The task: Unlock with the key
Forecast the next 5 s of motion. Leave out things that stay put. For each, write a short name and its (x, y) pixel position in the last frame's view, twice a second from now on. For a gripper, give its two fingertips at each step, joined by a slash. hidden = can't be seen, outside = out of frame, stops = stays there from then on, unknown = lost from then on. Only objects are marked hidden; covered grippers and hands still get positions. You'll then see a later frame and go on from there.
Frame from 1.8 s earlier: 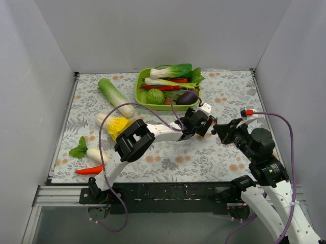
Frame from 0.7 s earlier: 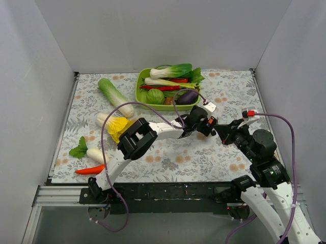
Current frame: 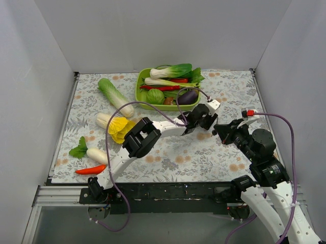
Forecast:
orange padlock: hidden hidden hidden (176, 146) (177, 146) (177, 146) (179, 144) (180, 143) (181, 142) (182, 141) hidden
black-headed keys: (215, 130) (206, 132) (201, 134) (202, 135) (202, 136) (202, 136) (202, 136) (201, 140) (200, 143) (199, 146) (199, 146)
robot's left gripper: (208, 119)/(213, 123) (193, 139)/(195, 145) (180, 146)/(182, 153) (177, 134)/(185, 148) (179, 148)/(182, 150) (174, 156)/(177, 156) (173, 144)/(176, 145) (169, 142)/(178, 144) (174, 143)/(188, 144) (182, 139)/(195, 139) (181, 141)/(193, 146)
robot's right gripper: (215, 125)/(215, 125) (207, 128)/(207, 128) (202, 131)/(202, 131) (203, 133)/(203, 133) (202, 133)/(202, 133) (202, 132)/(202, 132) (203, 132)/(203, 132) (202, 137)/(202, 137) (200, 142)/(200, 142) stops

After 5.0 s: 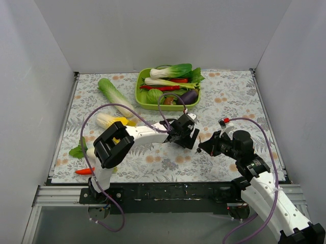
black-headed keys: (199, 146) (199, 147) (199, 148) (194, 154) (180, 148) (173, 144) (169, 142) (168, 140) (168, 139) stops
robot's left gripper: (180, 141)/(192, 146) (180, 140)/(189, 145) (182, 141)/(188, 144) (172, 133)/(178, 132) (170, 128)/(174, 125) (167, 131)/(171, 128) (167, 131)/(171, 127) (166, 129)/(171, 125) (166, 127)/(170, 124) stops
robot's right gripper: (200, 144)/(200, 144) (199, 145)/(199, 145) (199, 145)/(199, 145) (196, 152)/(196, 152) (178, 144)/(178, 144) (170, 140)/(170, 140) (168, 140)/(168, 140) (167, 137)/(167, 137) (167, 136)/(168, 136) stops

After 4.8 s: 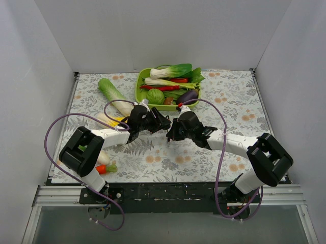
orange padlock: (167, 122) (167, 121) (168, 120) (168, 117) (170, 115) (173, 113) (176, 112) (175, 115) (170, 118) stops
black-headed keys: (169, 137) (169, 137) (169, 135) (169, 133) (171, 130) (174, 129) (177, 128) (175, 129) (169, 132) stops
robot's left gripper: (167, 126)/(171, 123) (167, 126)/(171, 123) (167, 125)/(171, 122) (168, 122)/(173, 120) (170, 119)/(175, 118) (173, 117)/(178, 116) (176, 116)/(181, 116) (178, 117)/(183, 117) (168, 122)/(173, 121) stops
robot's right gripper: (168, 134)/(168, 134) (169, 134)/(169, 134) (168, 132)/(168, 132) (170, 130)/(170, 130) (172, 126)/(172, 126) (174, 124)/(174, 124) (177, 121)/(177, 121) (179, 123)/(180, 122) (175, 125)/(180, 123) (172, 132)/(177, 130) (168, 131)/(171, 130)

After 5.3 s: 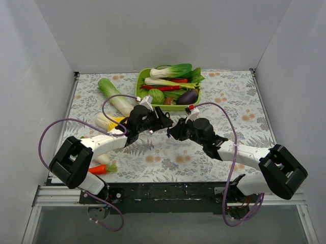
orange padlock: (168, 118) (168, 118) (168, 117) (169, 111) (173, 109) (178, 118) (179, 132) (179, 133) (180, 131) (180, 132) (181, 129)
black-headed keys: (169, 133) (168, 133) (168, 131) (169, 127) (171, 126) (175, 132) (172, 146) (172, 146) (174, 143) (173, 145) (174, 142)
robot's left gripper: (168, 123)/(173, 122) (168, 123)/(173, 122) (168, 121)/(173, 120) (171, 116)/(175, 116) (173, 113)/(176, 114) (181, 121)/(183, 124) (182, 135)/(180, 139) (181, 136)/(178, 141) (183, 134)/(181, 138) (182, 135)/(181, 139) (183, 131)/(182, 135)
robot's right gripper: (168, 130)/(171, 129) (168, 129)/(169, 129) (169, 127)/(169, 127) (171, 122)/(171, 122) (172, 121)/(173, 120) (184, 115)/(192, 106) (181, 123)/(186, 111) (181, 131)/(184, 121) (182, 130)/(184, 124) stops

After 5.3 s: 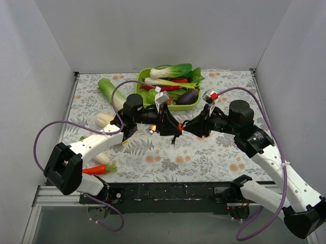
orange padlock: (181, 126) (180, 120) (179, 119) (179, 120) (179, 121) (178, 122) (170, 136) (167, 142) (169, 136) (170, 131) (170, 130)
black-headed keys: (174, 139) (173, 133) (172, 133) hidden hidden (167, 135) (158, 150) (158, 153) (163, 148) (167, 143) (169, 142)
robot's left gripper: (182, 128)/(182, 133) (181, 121)/(184, 126) (178, 121)/(183, 126) (176, 120)/(181, 124) (176, 120)/(181, 125) (175, 121)/(181, 125) (166, 134)/(172, 138) (161, 152)/(166, 155) (167, 146)/(173, 148) (169, 133)/(176, 134) (165, 129)/(175, 131)
robot's right gripper: (183, 128)/(185, 125) (182, 129)/(183, 128) (185, 123)/(193, 118) (183, 116)/(191, 115) (181, 117)/(186, 116) (180, 118)/(184, 117) (185, 118)/(194, 116) (188, 120)/(198, 118) (191, 121)/(202, 119) (193, 122)/(204, 120) (193, 123)/(204, 121)

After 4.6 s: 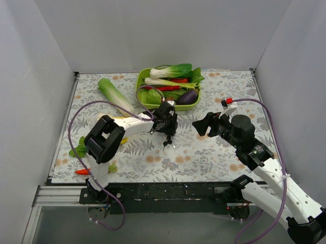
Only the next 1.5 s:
robot's left gripper: (169, 131)/(175, 132) (164, 128)/(176, 131) (157, 122)/(173, 123) (121, 102)/(136, 99)
robot's right gripper: (193, 122)/(204, 120) (193, 123)/(204, 120) (193, 124)/(206, 122) (212, 116)/(226, 117)

